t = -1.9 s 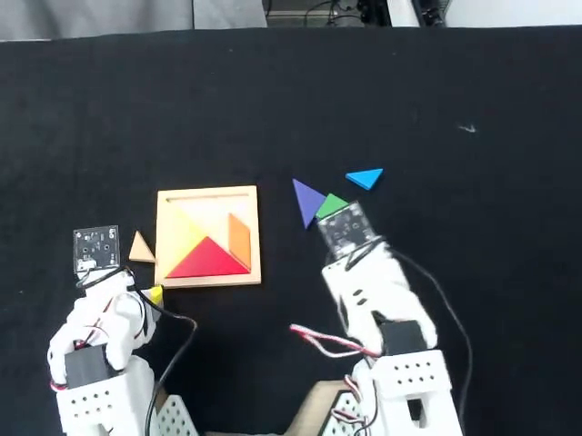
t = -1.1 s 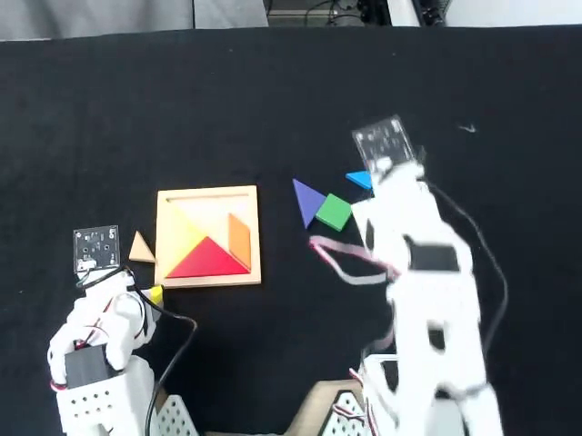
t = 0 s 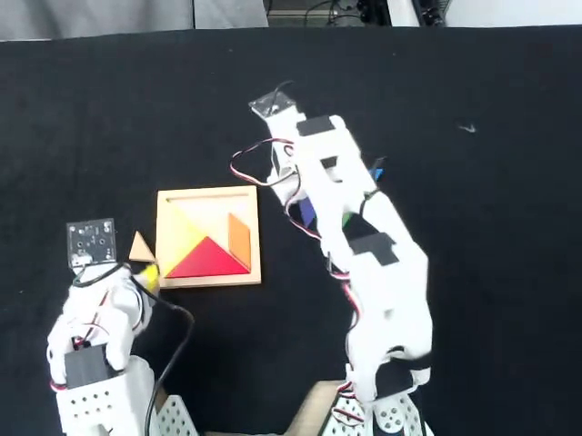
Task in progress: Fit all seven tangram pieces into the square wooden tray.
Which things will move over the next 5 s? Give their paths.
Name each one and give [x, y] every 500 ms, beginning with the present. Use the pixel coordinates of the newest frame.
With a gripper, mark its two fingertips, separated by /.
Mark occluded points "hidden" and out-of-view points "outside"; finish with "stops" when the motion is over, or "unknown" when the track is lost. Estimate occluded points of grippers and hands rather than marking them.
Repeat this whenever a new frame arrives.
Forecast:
purple triangle: [308, 202] [299, 208] [290, 215] [283, 220] [284, 219] [284, 218] [284, 218] [284, 217] [280, 207] [269, 201] [241, 216]
left gripper: [109, 294]/[155, 269] [113, 291]/[160, 265] [117, 288]/[166, 262] [120, 286]/[171, 259] stops
right gripper: [302, 207]/[326, 192] [290, 212]/[315, 198] [278, 217]/[304, 203] [268, 222]/[296, 208] [269, 223]/[297, 209] [270, 224]/[298, 210] [271, 224]/[298, 211] [272, 223]/[296, 210] [268, 210]/[291, 198] [258, 202]/[279, 189] [232, 223]/[249, 204]

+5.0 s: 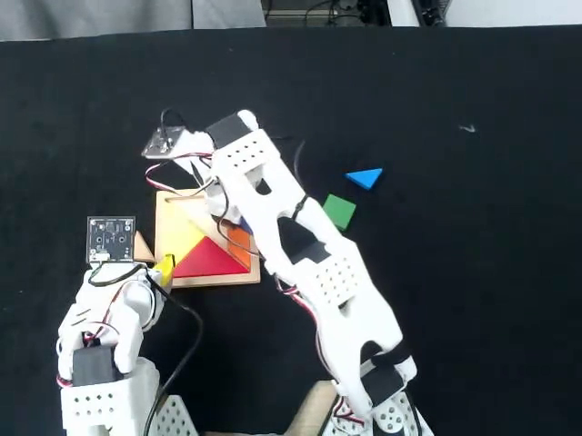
purple triangle: [241, 216] [237, 208] stops
left gripper: [120, 286]/[171, 259] [120, 286]/[171, 259] [120, 286]/[171, 259] [120, 286]/[171, 259] [120, 286]/[171, 259] [120, 286]/[171, 259] [120, 286]/[171, 259] [120, 286]/[171, 259] [117, 287]/[168, 260] [117, 289]/[169, 265] [118, 292]/[171, 271]
right gripper: [232, 223]/[249, 204] [229, 214]/[247, 196] [231, 203]/[253, 186] [239, 199]/[260, 183] [237, 209]/[255, 194] [214, 218]/[232, 201] [219, 220]/[237, 202] [219, 201]/[236, 185] [252, 183]/[268, 170] [298, 215]/[315, 205] [346, 260]/[363, 253]

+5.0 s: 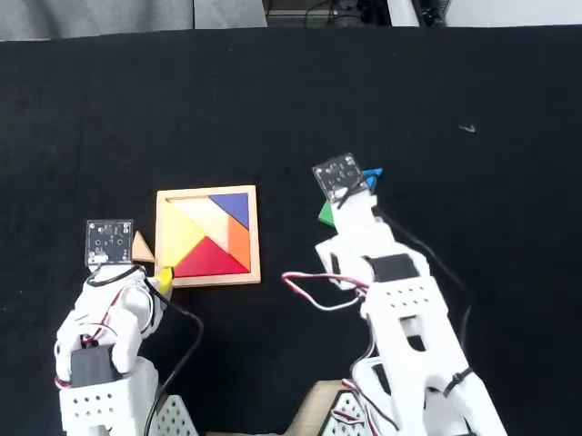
left gripper: [118, 292]/[171, 271] [118, 291]/[170, 269] [115, 289]/[167, 266] [105, 281]/[152, 256] [91, 264]/[144, 248] [89, 259]/[144, 249] [95, 263]/[149, 253] [115, 272]/[166, 250] [123, 264]/[169, 234] [116, 270]/[160, 239] [117, 271]/[151, 246]
right gripper: [346, 260]/[363, 253] [319, 295]/[332, 285] [306, 313]/[318, 302] [344, 276]/[358, 270] stops

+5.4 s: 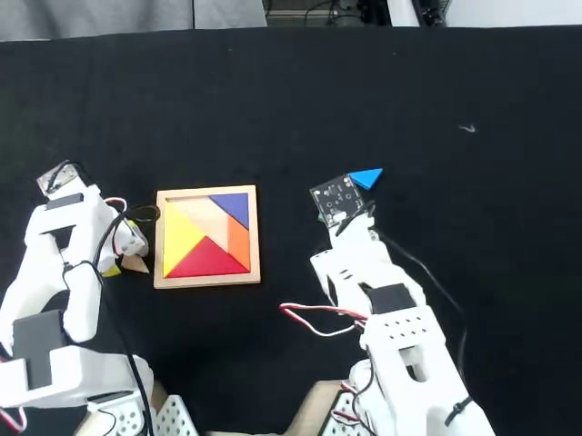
small tan triangle: [134, 261] [134, 261] [130, 263] [169, 236] [203, 231] [222, 232] stops
left gripper: [117, 272]/[144, 252] [115, 274]/[157, 253] [116, 274]/[142, 259] [152, 242]/[181, 234] [185, 232]/[214, 229] [205, 231]/[233, 229] [204, 230]/[237, 227] [203, 228]/[250, 226] [208, 227]/[255, 227] [208, 218]/[256, 220] [136, 231]/[191, 224]
right gripper: [345, 276]/[359, 270] [345, 276]/[359, 270] [345, 276]/[359, 270] [352, 274]/[366, 268] [357, 272]/[371, 267] stops

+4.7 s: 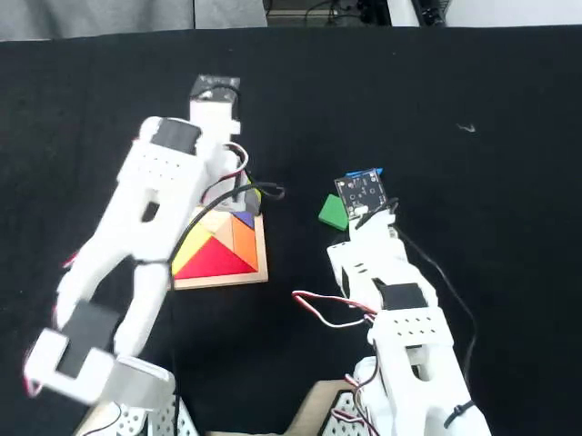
left gripper: [206, 210]/[256, 212] [88, 245]/[147, 233] [90, 266]/[143, 248] [93, 287]/[138, 264] [94, 295]/[136, 271] [94, 295]/[136, 271] [94, 295]/[136, 271] [95, 295]/[138, 271] stops
right gripper: [359, 271]/[374, 266] [359, 271]/[374, 266] [335, 288]/[349, 281] [311, 306]/[324, 295] [309, 295]/[324, 280] [321, 267]/[341, 246] [334, 239]/[358, 212] [333, 229]/[353, 197] [331, 226]/[347, 198] [323, 226]/[338, 199] [296, 226]/[311, 200]

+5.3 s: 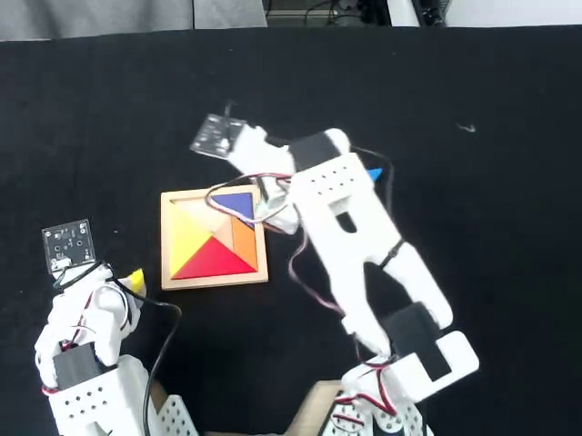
left gripper: [98, 295]/[142, 272] [87, 298]/[130, 273] [87, 298]/[130, 273] [87, 298]/[130, 273] [87, 298]/[130, 273] [88, 298]/[131, 273] [90, 297]/[133, 272] stops
right gripper: [280, 226]/[296, 201] [212, 216]/[231, 193] [205, 223]/[225, 201] [202, 226]/[225, 202] [207, 198]/[232, 175] [241, 157]/[268, 139] [313, 152]/[342, 140] [347, 207]/[374, 198] [345, 239]/[370, 230] stops

